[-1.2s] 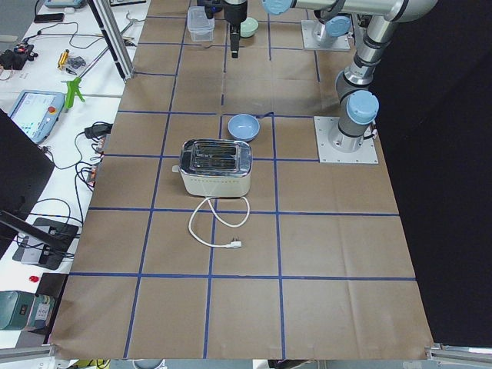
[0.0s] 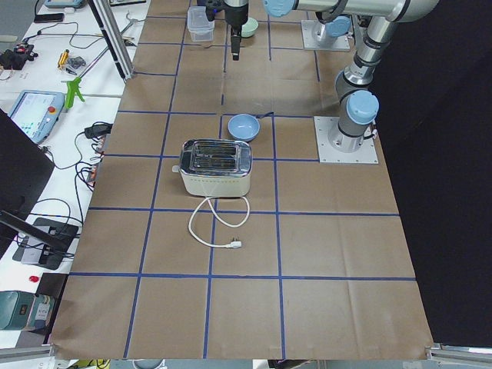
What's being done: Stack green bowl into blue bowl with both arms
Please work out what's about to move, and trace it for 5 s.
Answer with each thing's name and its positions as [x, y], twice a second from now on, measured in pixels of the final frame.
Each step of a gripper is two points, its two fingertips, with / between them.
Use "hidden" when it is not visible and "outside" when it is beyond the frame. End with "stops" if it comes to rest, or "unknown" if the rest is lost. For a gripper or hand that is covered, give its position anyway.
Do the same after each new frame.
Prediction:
blue bowl: [244, 128] [244, 128] [244, 128] [244, 128] [242, 124] [233, 105] [224, 85] [220, 72] stops
right gripper: [235, 61]/[235, 57] [237, 88]/[237, 84] [238, 116]/[238, 110] [241, 119]/[240, 115] [242, 117]/[241, 113] [234, 97]/[234, 93] [227, 77]/[227, 74] [224, 64]/[224, 61] [224, 62]/[224, 58] [226, 62]/[226, 58] [224, 56]/[224, 53]
left gripper: outside outside outside outside [245, 9]/[245, 6] [245, 16]/[245, 11] [245, 21]/[245, 17] [245, 21]/[245, 17] [245, 17]/[245, 14] [244, 13]/[244, 10] outside

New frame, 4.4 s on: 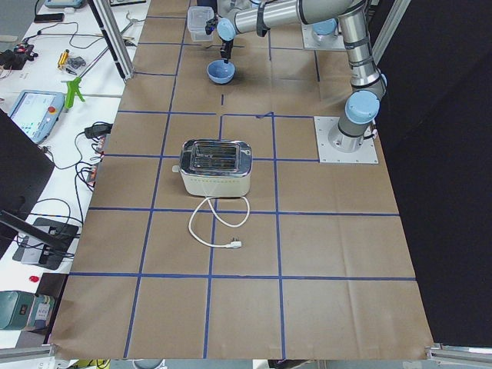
green bowl: hidden hidden hidden hidden [220, 55] [220, 58] [220, 63] [221, 67] stops
right gripper: [226, 64]/[226, 60] [225, 58]/[225, 54] [223, 52]/[223, 48] [224, 52]/[224, 49] stops
left gripper: [244, 13]/[244, 10] outside outside outside [221, 47]/[221, 44] [220, 49]/[220, 46] [220, 52]/[220, 48] [219, 54]/[219, 50] [220, 51]/[220, 47] [222, 46]/[222, 41] [224, 40]/[224, 36]

